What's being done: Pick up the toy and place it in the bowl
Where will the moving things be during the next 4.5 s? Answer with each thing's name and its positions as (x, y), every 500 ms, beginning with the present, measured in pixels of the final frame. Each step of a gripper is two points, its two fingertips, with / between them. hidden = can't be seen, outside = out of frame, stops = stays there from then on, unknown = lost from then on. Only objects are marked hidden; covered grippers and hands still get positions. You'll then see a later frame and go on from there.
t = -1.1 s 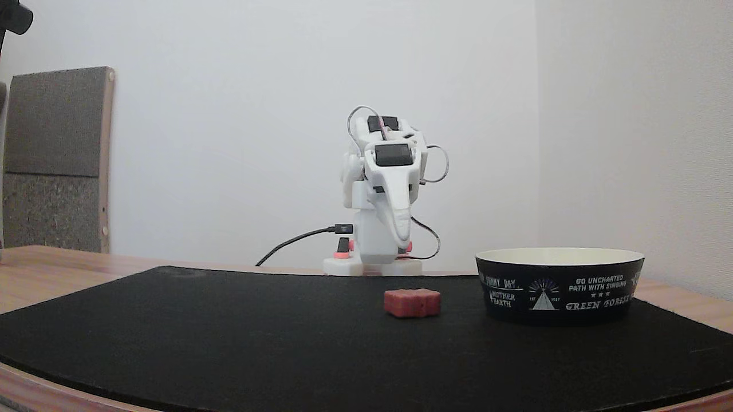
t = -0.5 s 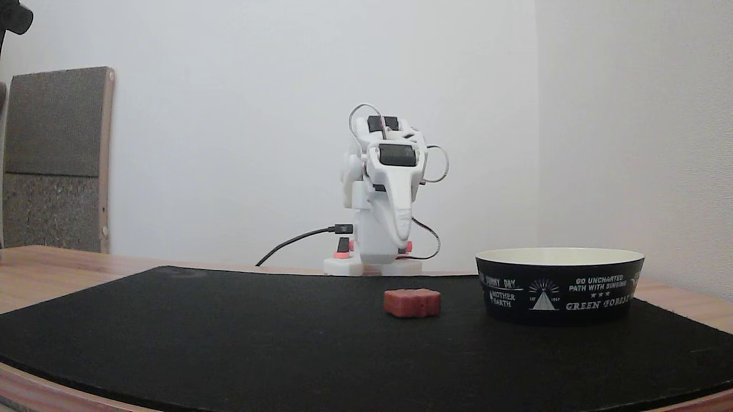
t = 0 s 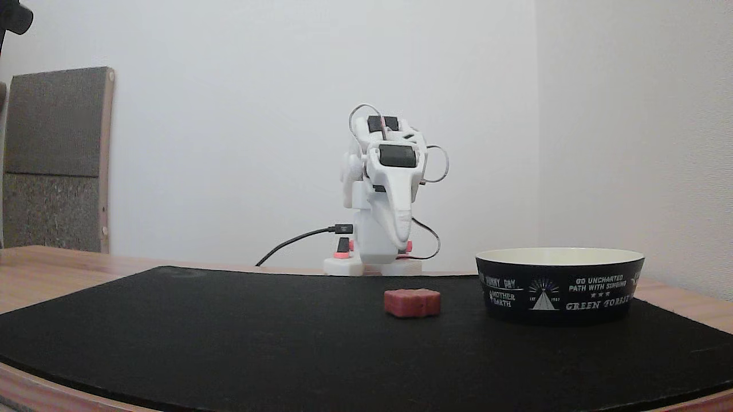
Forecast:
red toy block: (412, 303) (412, 303) (412, 303) (412, 303) (412, 303) (409, 300) (421, 277) (514, 230) hidden hidden
white robot gripper: (402, 247)/(405, 240) (395, 243)/(408, 217) (388, 239)/(410, 193) (383, 259)/(413, 229) (378, 286)/(417, 278) (375, 304)/(415, 316) (400, 284)/(422, 292) (476, 231)/(505, 222) (407, 190)/(416, 179) (423, 241)/(425, 233)

